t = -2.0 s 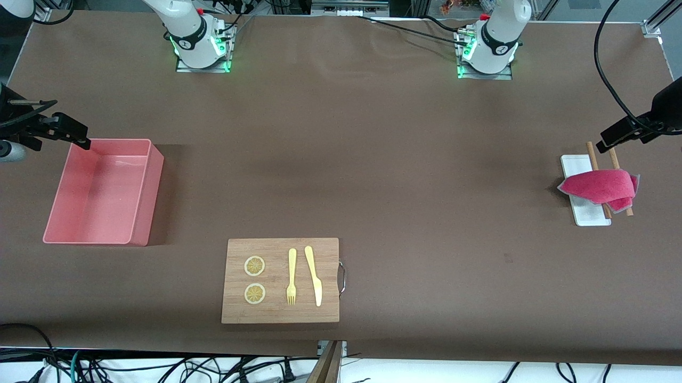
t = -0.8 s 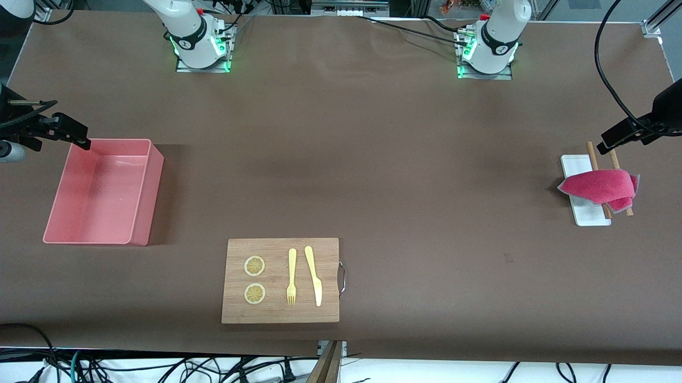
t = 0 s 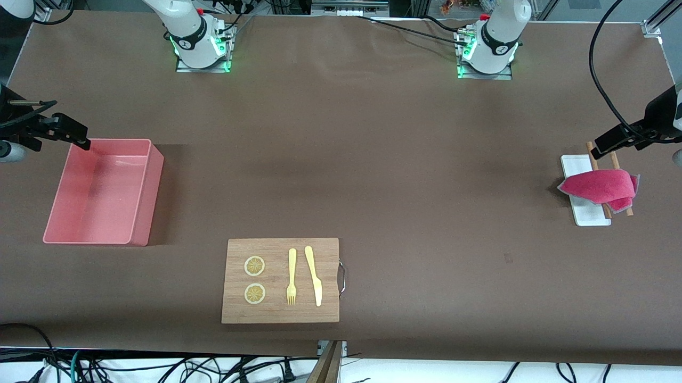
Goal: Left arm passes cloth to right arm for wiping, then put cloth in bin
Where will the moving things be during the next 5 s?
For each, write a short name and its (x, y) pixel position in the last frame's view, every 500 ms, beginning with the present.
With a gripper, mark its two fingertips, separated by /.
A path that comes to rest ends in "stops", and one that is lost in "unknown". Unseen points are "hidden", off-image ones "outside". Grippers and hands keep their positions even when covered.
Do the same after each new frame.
robot's left gripper: (594, 155)/(633, 146) (599, 155)/(639, 146) (602, 155)/(641, 146) (603, 155)/(642, 146) (603, 155)/(643, 146) (621, 147)/(663, 139) (620, 136)/(664, 128) (636, 172)/(678, 172) (617, 187)/(648, 188) (616, 187)/(638, 188) (619, 188)/(629, 188)

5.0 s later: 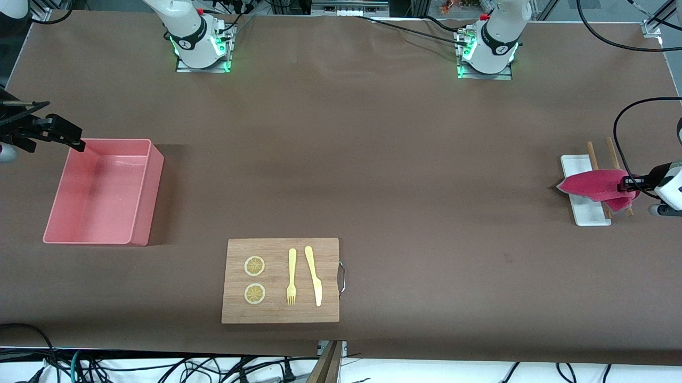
pink cloth: (601, 187) (602, 187) (615, 189) (535, 195) (411, 187) (317, 185) (294, 186) (289, 188) (287, 189) (287, 190) (271, 192)
robot's left gripper: (619, 188)/(628, 188) (624, 188)/(624, 188) (634, 184)/(635, 185) (563, 192)/(563, 192) (423, 179)/(423, 179) (317, 177)/(317, 177) (278, 181)/(279, 180) (280, 183)/(281, 183) (281, 184)/(281, 184) (281, 187)/(284, 184) (295, 205)/(308, 192)
robot's right gripper: (35, 148)/(81, 148) (37, 148)/(83, 148) (46, 155)/(91, 154) (61, 163)/(103, 162) (123, 173)/(151, 185) (198, 185)/(216, 207) (224, 199)/(239, 224) (254, 192)/(267, 219) (275, 187)/(281, 201) (277, 195)/(277, 195) (271, 184)/(271, 184)

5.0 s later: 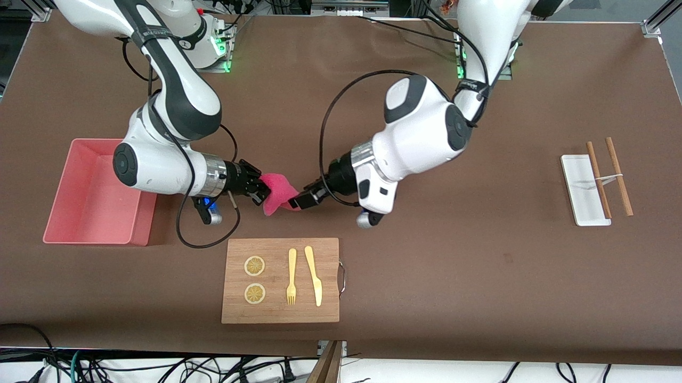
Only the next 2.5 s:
pink cloth: (279, 193) (191, 184) (147, 180) (103, 176) (102, 182) (114, 189)
robot's left gripper: (291, 203)/(305, 191) (341, 222)/(362, 202) (440, 200)/(469, 187) (511, 147)/(549, 140) (533, 151)/(573, 144) (542, 158)/(581, 150)
robot's right gripper: (274, 186)/(274, 186) (179, 178)/(179, 178) (95, 163)/(95, 163) (64, 168)/(64, 168) (86, 187)/(86, 187) (71, 195)/(93, 195)

